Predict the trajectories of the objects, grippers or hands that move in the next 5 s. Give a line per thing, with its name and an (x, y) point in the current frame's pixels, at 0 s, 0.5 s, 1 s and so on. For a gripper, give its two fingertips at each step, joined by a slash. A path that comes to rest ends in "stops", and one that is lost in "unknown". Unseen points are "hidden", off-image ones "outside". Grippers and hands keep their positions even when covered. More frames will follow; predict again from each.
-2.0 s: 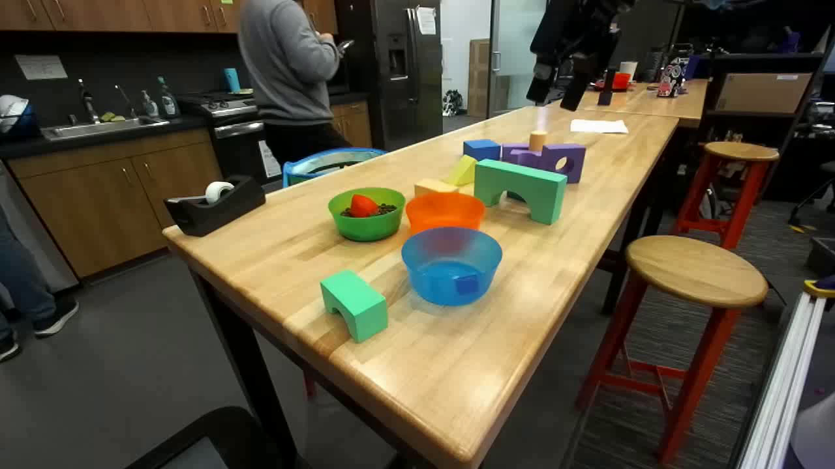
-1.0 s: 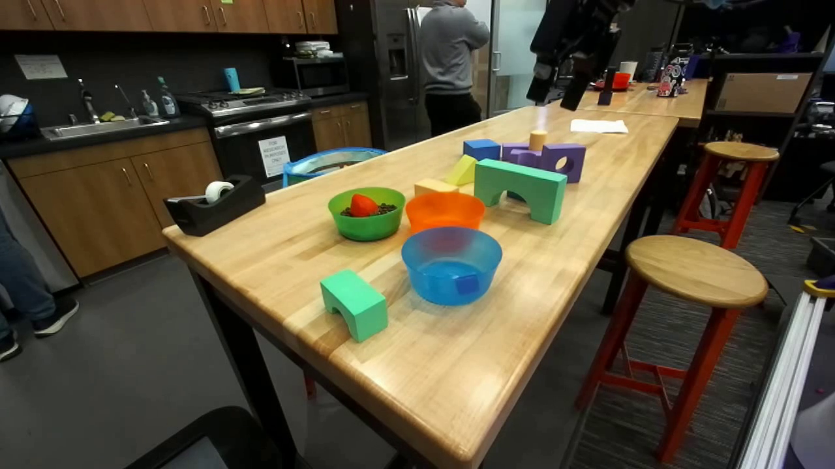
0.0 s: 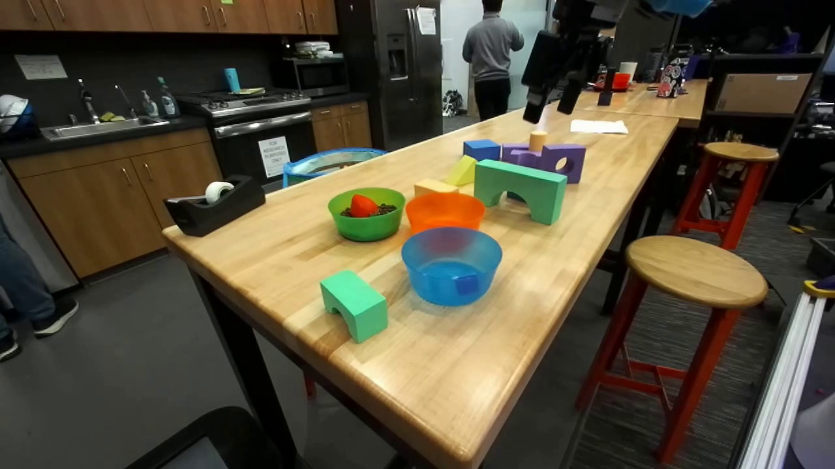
gripper: (561, 115)/(531, 123) (548, 132)/(519, 143) (544, 155)/(516, 168) (540, 169)/(513, 183) (533, 178)/(515, 188) (528, 179)/(517, 186) (531, 181)/(519, 188) (532, 188)/(522, 197) (533, 194)/(523, 203) (539, 184)/(519, 203) (538, 163)/(514, 183)

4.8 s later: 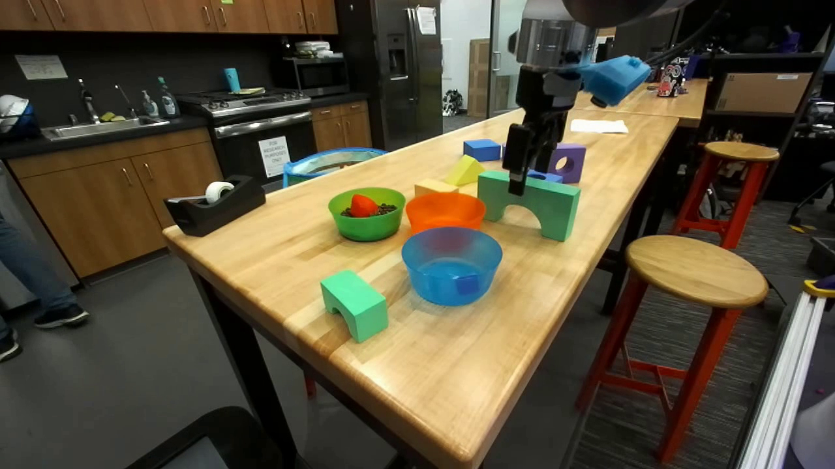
gripper: (539, 174)/(516, 195) (540, 143)/(515, 160) (557, 113)/(528, 125) (574, 96)/(542, 103) (575, 96)/(542, 102) (586, 90)/(562, 107) (595, 90)/(584, 107) (589, 89)/(583, 103) (586, 80)/(589, 93) (581, 87)/(585, 103) (574, 95)/(582, 109)

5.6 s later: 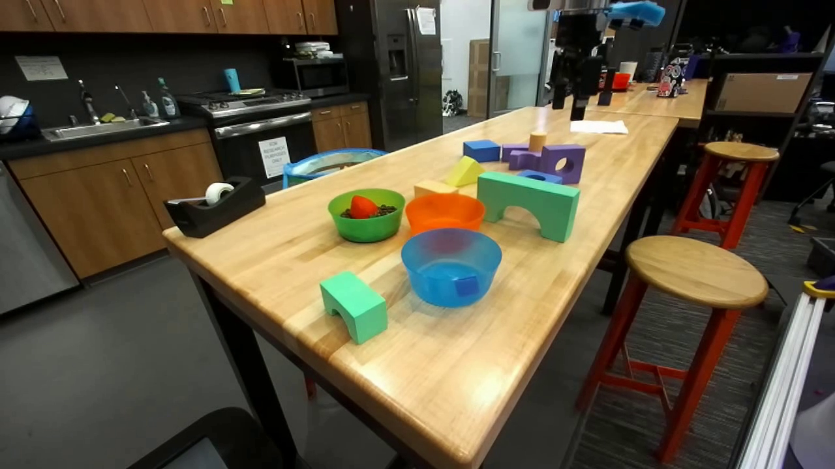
purple square block with hole: (562, 163) (562, 163) (562, 163) (562, 163) (562, 163) (562, 162) (560, 158) (557, 153) (557, 144) (566, 125) (587, 122)
gripper: (558, 110)/(576, 121) (557, 119)/(580, 127) (558, 131)/(582, 139) (552, 139)/(572, 147) (548, 145)/(567, 154) (549, 150)/(566, 158) (552, 157)/(560, 161) (551, 155)/(559, 159) (550, 139)/(557, 144) (559, 120)/(565, 125) (583, 118)/(589, 124)

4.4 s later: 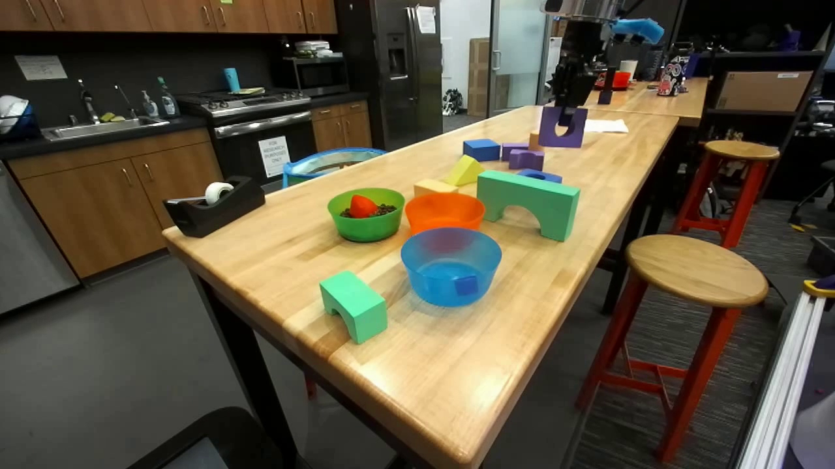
purple square block with hole: (562, 126) (583, 121) (605, 130) (596, 128) (578, 128) (556, 130) (555, 135) (553, 137) (553, 140) (553, 144) (550, 148)
gripper: (556, 123)/(563, 128) (577, 116)/(584, 122) (599, 126)/(606, 132) (594, 122)/(600, 128) (568, 120)/(569, 128) (553, 122)/(551, 131) (553, 126)/(550, 136) (551, 128)/(549, 139) (551, 124)/(549, 136) (551, 133)/(549, 145) (547, 136)/(544, 149)

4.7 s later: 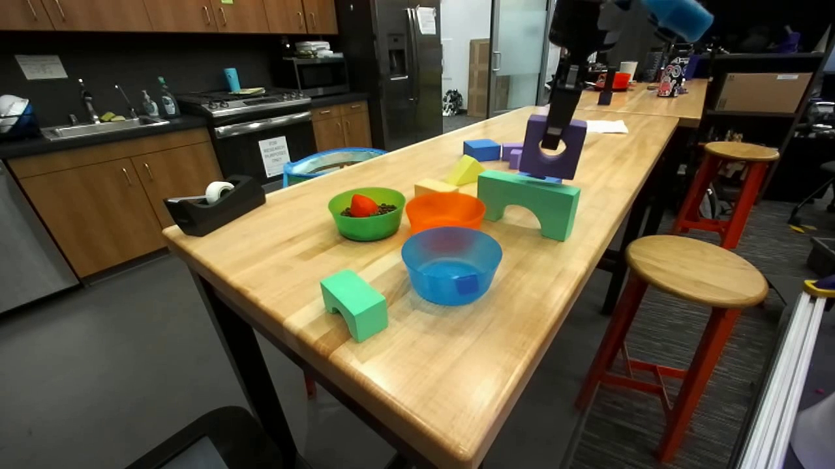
purple square block with hole: (552, 147) (549, 148) (545, 149) (542, 150) (539, 151) (533, 150) (529, 155) stops
gripper: (550, 136)/(548, 149) (545, 136)/(542, 149) (545, 137)/(541, 150) (544, 138)/(540, 151) (539, 139)/(534, 151) (533, 140)/(528, 152) (529, 142)/(524, 154) (529, 144)/(522, 157) (534, 133)/(520, 157) (533, 124)/(518, 148) (539, 100)/(524, 122)

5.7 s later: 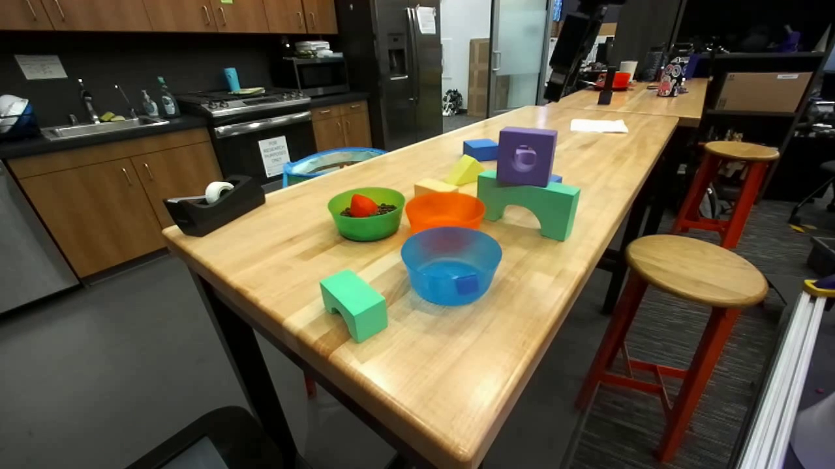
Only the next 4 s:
gripper: (564, 88)/(551, 102) (579, 83)/(570, 96) (591, 72)/(588, 86) (585, 77)/(590, 91) (566, 91)/(573, 105) (545, 99)/(552, 112) (530, 108)/(546, 118) (517, 116)/(541, 123) (512, 125)/(543, 129)

